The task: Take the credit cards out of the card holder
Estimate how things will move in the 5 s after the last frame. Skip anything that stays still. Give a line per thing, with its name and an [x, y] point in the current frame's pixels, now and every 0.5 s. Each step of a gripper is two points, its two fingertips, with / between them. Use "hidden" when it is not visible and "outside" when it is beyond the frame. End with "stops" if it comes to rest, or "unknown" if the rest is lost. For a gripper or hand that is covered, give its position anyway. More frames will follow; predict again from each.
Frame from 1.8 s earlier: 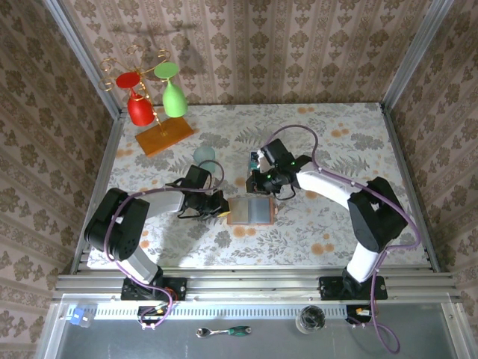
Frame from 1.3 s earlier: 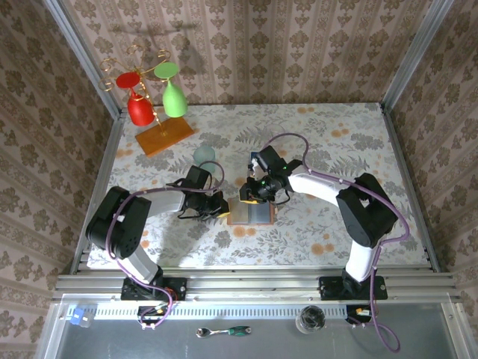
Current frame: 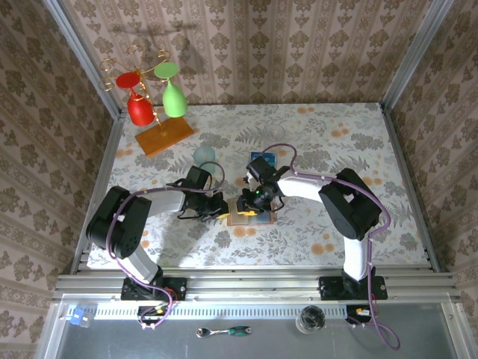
robot's left gripper: [228, 213]/[228, 213] [228, 213]/[228, 213] [227, 212]/[227, 212] [231, 207]/[233, 205] [238, 208]/[241, 206] [241, 207]/[243, 206] [244, 203]/[246, 201] [255, 200]/[258, 199] [261, 198]/[266, 196] [256, 195]/[261, 192] [243, 198]/[246, 196]
robot's right gripper: [239, 212]/[244, 213] [243, 212]/[248, 213] [246, 212]/[251, 213] [246, 211]/[251, 213] [247, 211]/[252, 213] [247, 211]/[252, 213] [253, 196]/[258, 198] [264, 195]/[268, 197] [267, 195]/[272, 197] [267, 196]/[272, 198] [256, 199]/[261, 200]

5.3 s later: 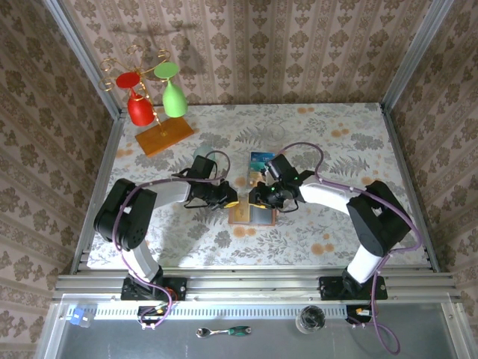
robot's left gripper: [237, 202]/[238, 201] [232, 208]/[233, 207] [231, 210]/[231, 210] [231, 205]/[232, 205] [236, 208]/[236, 208] [236, 208]/[236, 208] [235, 209]/[235, 209] [235, 209]/[235, 209] [234, 209]/[234, 209] [234, 209]/[234, 209] [237, 206]/[238, 206]

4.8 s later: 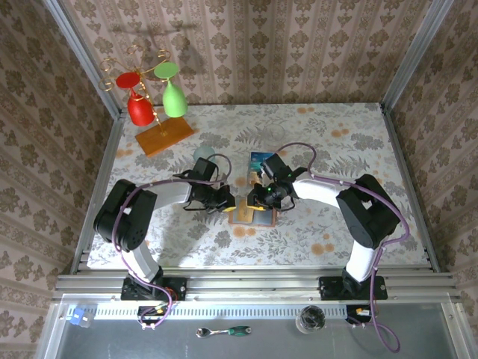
gold credit card: [245, 210] [245, 210] [245, 210] [245, 210] [246, 209] [252, 208] [258, 202] [264, 196] [267, 187] [265, 175] [264, 170]
robot's left gripper: [235, 207]/[235, 207] [237, 209]/[237, 208] [237, 209]/[237, 209] [237, 209]/[237, 209] [237, 209]/[237, 209] [236, 209]/[236, 209] [235, 209]/[235, 209] [235, 208]/[235, 207] [233, 202]/[233, 202] [223, 200]/[223, 200] [219, 201]/[219, 200]
robot's right gripper: [249, 205]/[253, 207] [250, 208]/[254, 209] [251, 210]/[255, 212] [249, 209]/[252, 210] [252, 208]/[253, 209] [257, 207]/[258, 207] [263, 208]/[263, 208] [266, 197]/[266, 197] [272, 186]/[272, 186] [268, 171]/[268, 171] [266, 165]/[266, 165]

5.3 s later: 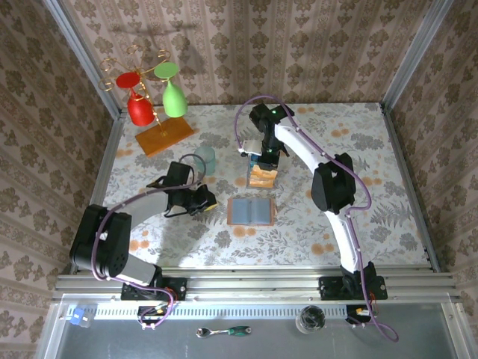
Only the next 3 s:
robot's left gripper: [216, 204]/[216, 203] [197, 203]/[202, 200] [163, 202]/[179, 193] [135, 197]/[161, 187] [128, 192]/[154, 185] [131, 180]/[156, 174] [147, 173]/[172, 173]
robot's right gripper: [266, 168]/[267, 167] [272, 171]/[274, 166] [286, 174]/[302, 156] [301, 172]/[326, 162] [318, 168]/[344, 166] stops

